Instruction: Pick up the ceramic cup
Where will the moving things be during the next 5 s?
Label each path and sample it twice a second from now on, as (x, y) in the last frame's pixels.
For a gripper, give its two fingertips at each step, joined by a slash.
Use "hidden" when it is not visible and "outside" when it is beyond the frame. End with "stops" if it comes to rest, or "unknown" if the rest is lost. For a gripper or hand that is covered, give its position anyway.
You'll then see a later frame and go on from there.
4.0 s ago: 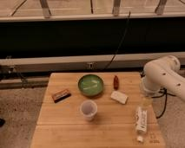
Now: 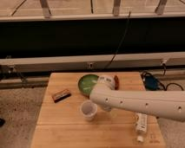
robot's right gripper: (113, 115)/(98, 100) (112, 116)/(96, 102) (111, 116)/(95, 102) (110, 116)/(93, 104) (113, 113)/(96, 99) (110, 118)/(91, 105) (103, 122)/(83, 112) (103, 122)/(84, 112) (99, 119)/(90, 114) (96, 114)/(94, 113) (96, 111)/(94, 110)

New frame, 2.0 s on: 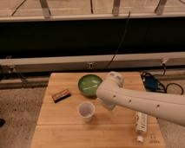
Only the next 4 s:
translucent white cup: (86, 111) (86, 111) (86, 112) (87, 112) (90, 112) (91, 112) (91, 109) (91, 105) (92, 102)
robot's right gripper: (113, 113)/(96, 99) (110, 118)/(91, 105) (103, 122)/(83, 112) (103, 122)/(84, 112) (99, 119)/(90, 114) (96, 114)/(94, 113) (96, 111)/(94, 110) (97, 108)/(95, 107) (98, 105)/(96, 104)

